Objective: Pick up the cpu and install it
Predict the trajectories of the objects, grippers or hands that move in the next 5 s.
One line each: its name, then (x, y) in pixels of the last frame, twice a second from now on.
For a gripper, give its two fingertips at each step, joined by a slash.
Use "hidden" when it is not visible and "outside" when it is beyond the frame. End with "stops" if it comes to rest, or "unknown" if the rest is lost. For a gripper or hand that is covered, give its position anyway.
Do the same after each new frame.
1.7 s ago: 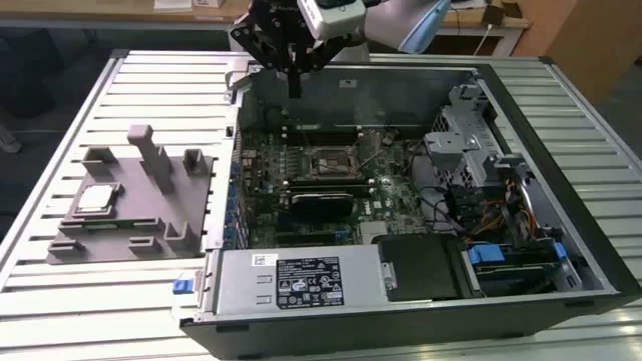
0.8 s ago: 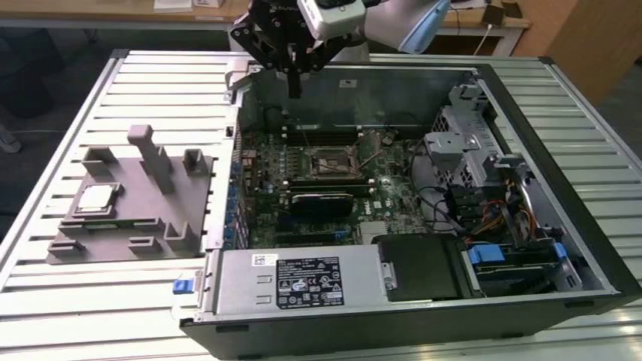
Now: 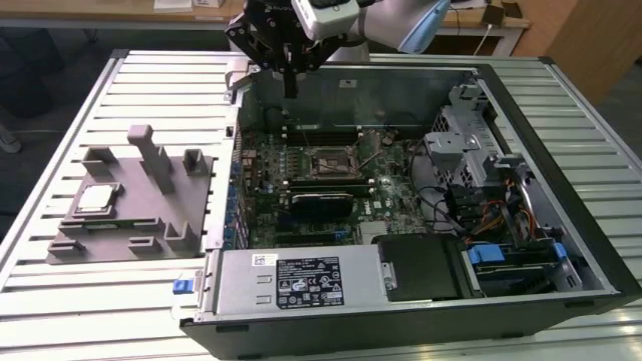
gripper: (294, 103)/(293, 103) (289, 103)/(289, 103) (285, 103)/(284, 103) (280, 103)/(279, 103) (274, 103)/(274, 103) (269, 103)/(268, 103) (263, 103)/(263, 103) (255, 103)/(255, 103) (249, 103)/(248, 103) (242, 103)/(242, 103) (235, 103)/(234, 103)

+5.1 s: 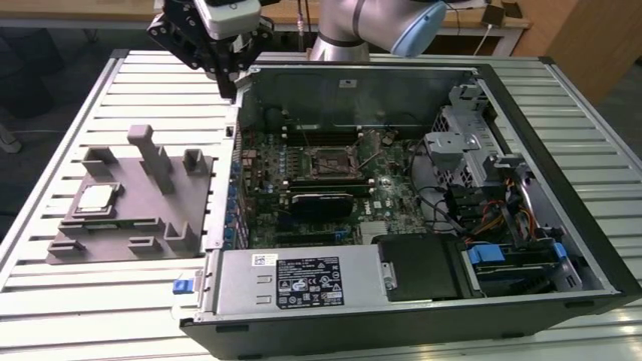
gripper: (233, 103)/(233, 103) (225, 103)/(225, 103) (217, 103)/(216, 103) (207, 104)/(207, 104) (195, 104)/(194, 104) (183, 104)/(183, 104) (173, 104)/(172, 104) (165, 105)/(165, 105) (158, 105)/(158, 105) (151, 105)/(151, 105) (144, 106)/(144, 106)

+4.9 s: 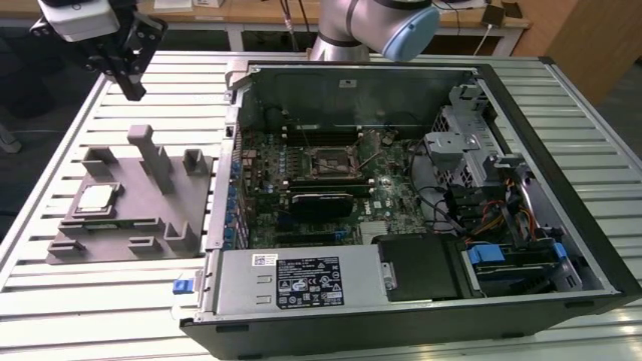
gripper: (146, 105)/(145, 105) (140, 108)/(140, 108) (134, 112)/(133, 112) (128, 115)/(128, 115) (124, 119)/(123, 119) (121, 123)/(120, 123) (118, 126)/(117, 126) (114, 130)/(114, 130) (111, 134)/(110, 134) (107, 138)/(107, 138) (105, 142)/(105, 142)

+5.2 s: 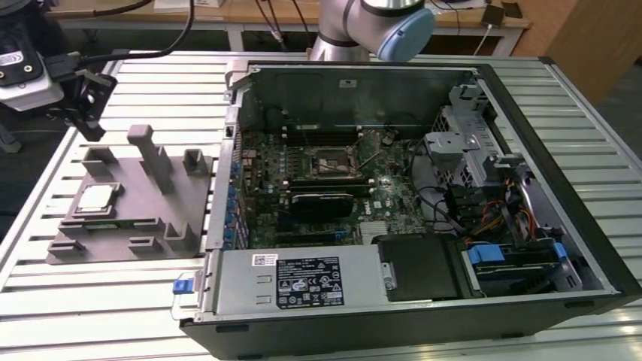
gripper: (105, 144)/(105, 144) (104, 148)/(104, 148) (104, 151)/(104, 151) (104, 152)/(104, 152) (104, 152)/(103, 152) (104, 152)/(103, 152) (104, 152)/(103, 152) (101, 153)/(101, 153) (99, 155)/(99, 155) (98, 158)/(97, 158) (96, 161)/(95, 161)

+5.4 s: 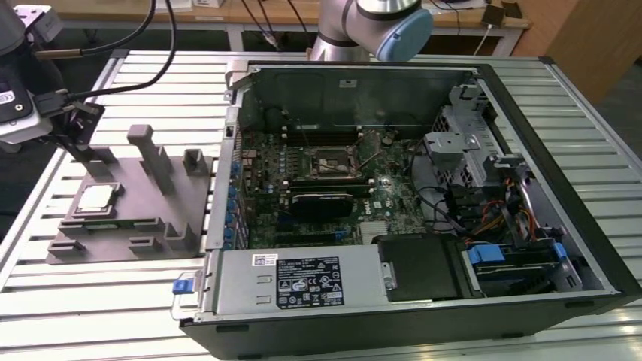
gripper: (95, 164)/(95, 164) (93, 168)/(93, 168) (94, 172)/(94, 172) (95, 176)/(94, 176) (94, 179)/(94, 179) (94, 183)/(94, 183) (95, 186)/(94, 186) (96, 190)/(95, 190) (97, 192)/(96, 192) stops

